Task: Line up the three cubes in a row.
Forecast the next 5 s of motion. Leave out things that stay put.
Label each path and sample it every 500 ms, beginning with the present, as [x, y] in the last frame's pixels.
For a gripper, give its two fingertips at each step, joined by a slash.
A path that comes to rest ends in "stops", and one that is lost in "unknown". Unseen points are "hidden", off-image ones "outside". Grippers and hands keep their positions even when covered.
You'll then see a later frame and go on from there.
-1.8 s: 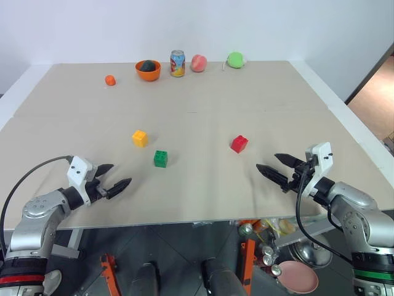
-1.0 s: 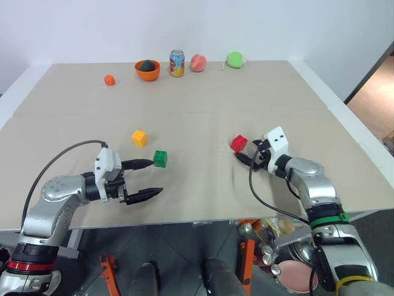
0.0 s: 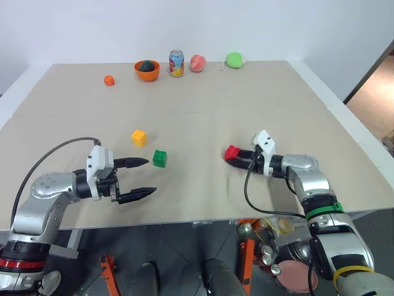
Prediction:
red cube: [232, 154] [224, 161] [219, 166] stops
green cube: [160, 158] [160, 158] [160, 158] [160, 158] [160, 158] [160, 158] [160, 158] [160, 158] [160, 155] [166, 155] [178, 161]
left gripper: [149, 161]/[157, 188] [147, 164]/[154, 192] [145, 167]/[153, 195] [145, 165]/[153, 193] [134, 171]/[145, 194] [140, 166]/[152, 185] [149, 156]/[162, 172] [154, 150]/[165, 166] [157, 150]/[165, 162] [163, 154]/[169, 162] [175, 158]/[180, 168]
right gripper: [235, 153]/[225, 160] [226, 158]/[219, 169] [221, 162]/[215, 175] [215, 157]/[216, 180] [233, 131]/[233, 157] [224, 135]/[222, 162] [215, 142]/[210, 169] [217, 140]/[210, 167] [218, 140]/[211, 166] [225, 143]/[217, 169] [240, 152]/[232, 177]

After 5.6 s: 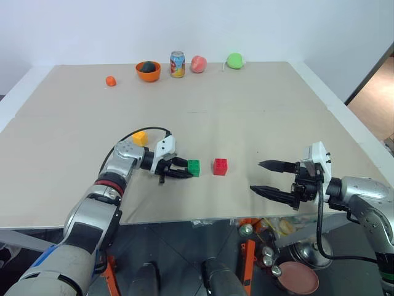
yellow cube: [140, 138] [140, 138] [140, 138] [140, 138] [140, 138] [140, 138] [140, 138] [145, 142] [153, 150] [162, 157] [162, 163]
left gripper: [190, 163]/[193, 176] [189, 162]/[192, 173] [188, 159]/[190, 177] [164, 160]/[165, 182] [119, 148]/[135, 161] [119, 139]/[139, 148] [128, 135]/[146, 143] [139, 140]/[153, 148] [149, 147]/[160, 156] [159, 154]/[166, 165] [159, 160]/[166, 172]
right gripper: [258, 163]/[249, 187] [259, 162]/[249, 186] [258, 156]/[249, 180] [252, 145]/[244, 169] [229, 133]/[220, 157] [221, 132]/[212, 156] [221, 134]/[212, 159] [227, 138]/[218, 162] [237, 143]/[228, 167] [247, 148]/[238, 172] [250, 149]/[241, 173]

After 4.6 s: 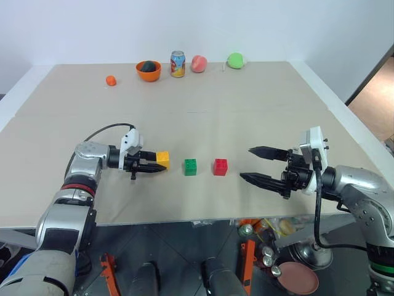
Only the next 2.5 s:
yellow cube: [163, 160] [162, 164] [161, 169] stops
left gripper: [160, 157]/[167, 168] [159, 161]/[166, 173] [158, 165]/[164, 177] [157, 164]/[162, 179] [153, 162]/[157, 181] [142, 161]/[144, 183]
right gripper: [248, 150]/[239, 174] [251, 149]/[241, 173] [253, 148]/[243, 172] [253, 146]/[243, 171] [252, 145]/[242, 169] [253, 138]/[244, 163]

